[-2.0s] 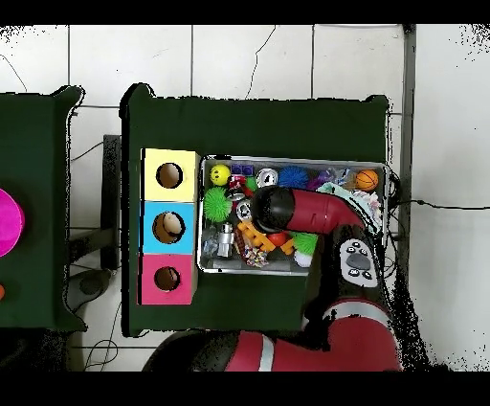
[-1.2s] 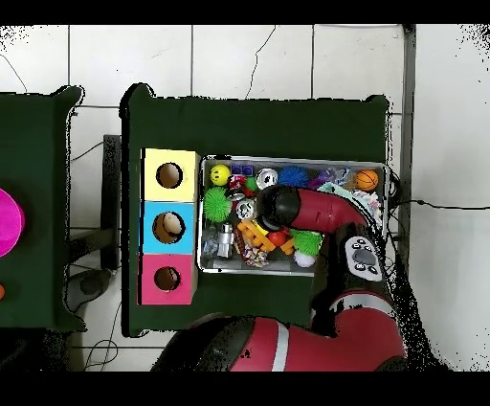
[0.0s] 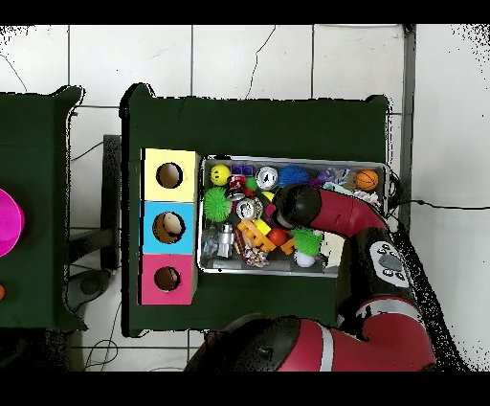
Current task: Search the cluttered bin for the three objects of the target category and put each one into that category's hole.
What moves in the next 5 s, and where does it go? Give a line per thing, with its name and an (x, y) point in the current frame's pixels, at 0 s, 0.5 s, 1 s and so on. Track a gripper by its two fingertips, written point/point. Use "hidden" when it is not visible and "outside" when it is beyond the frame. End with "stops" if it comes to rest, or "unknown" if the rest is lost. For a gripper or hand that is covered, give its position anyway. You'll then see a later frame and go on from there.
blue spiky ball: (293, 179) (293, 179) (293, 178) (294, 178) (294, 178) (293, 179) (291, 184) (289, 187) (285, 191) (281, 195) (281, 195)
gripper: (287, 201)/(299, 208) (287, 200)/(298, 207) (295, 197)/(302, 201) (299, 198)/(299, 198) (298, 197)/(299, 198) (297, 202)/(297, 202) (301, 207)/(301, 208) (301, 207)/(302, 208) (276, 210)/(276, 210) (256, 213)/(256, 213) (262, 215)/(263, 216)

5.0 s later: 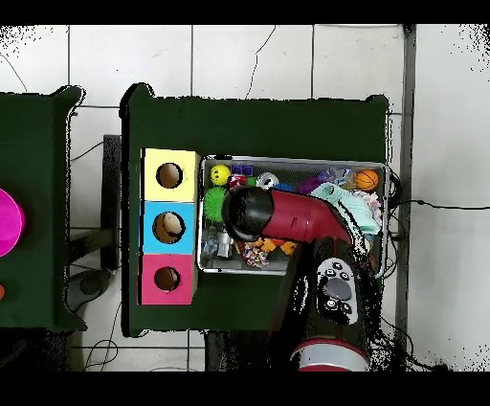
gripper: (262, 216)/(263, 216) (280, 216)/(283, 218) (276, 210)/(288, 218) (276, 208)/(287, 216) (278, 210)/(284, 213) (281, 211)/(282, 212) (281, 210)/(282, 211) (271, 218)/(272, 219) (275, 214)/(276, 215) (288, 198)/(289, 199) (267, 203)/(268, 203)

